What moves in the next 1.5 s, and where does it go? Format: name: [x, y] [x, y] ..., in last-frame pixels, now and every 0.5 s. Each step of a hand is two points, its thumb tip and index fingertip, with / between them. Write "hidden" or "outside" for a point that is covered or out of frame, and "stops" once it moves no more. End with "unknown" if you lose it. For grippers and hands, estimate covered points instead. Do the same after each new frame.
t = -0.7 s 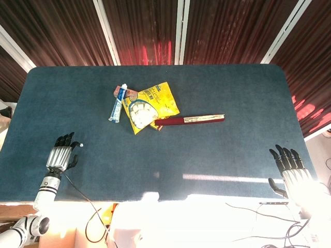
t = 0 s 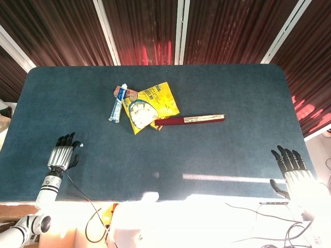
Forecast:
left robot hand: [77, 154]/[80, 144] [77, 155]/[80, 144] [77, 159]/[80, 147] [69, 168]/[71, 147]

